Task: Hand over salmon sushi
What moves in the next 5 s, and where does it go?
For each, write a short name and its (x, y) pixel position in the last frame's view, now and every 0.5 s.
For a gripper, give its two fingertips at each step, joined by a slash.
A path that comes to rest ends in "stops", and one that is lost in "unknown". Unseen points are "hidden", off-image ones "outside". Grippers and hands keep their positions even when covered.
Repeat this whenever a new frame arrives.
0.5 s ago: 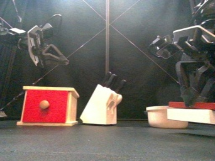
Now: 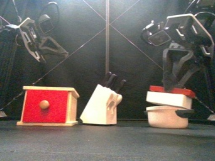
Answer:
salmon sushi toy block: (170, 97) (156, 83) (141, 69) (130, 57) (129, 57) (128, 56) (127, 56) (126, 57) (126, 58) (126, 59) (127, 60)
robot's left gripper: (63, 52)/(62, 50) (70, 48)/(63, 35) (86, 47)/(77, 31) (103, 54)/(95, 41) (110, 49)/(102, 36) (107, 53)/(98, 40) (103, 47)/(92, 33) (111, 54)/(102, 39) (113, 57)/(106, 42) (114, 58)/(106, 43) (113, 56)/(107, 44)
robot's right gripper: (167, 81)/(176, 87) (140, 55)/(144, 63) (137, 43)/(139, 52) (135, 45)/(137, 53) (134, 45)/(136, 53) (134, 43)/(136, 53) (133, 44)/(134, 53) (133, 44)/(134, 54) (133, 45)/(134, 55) stops

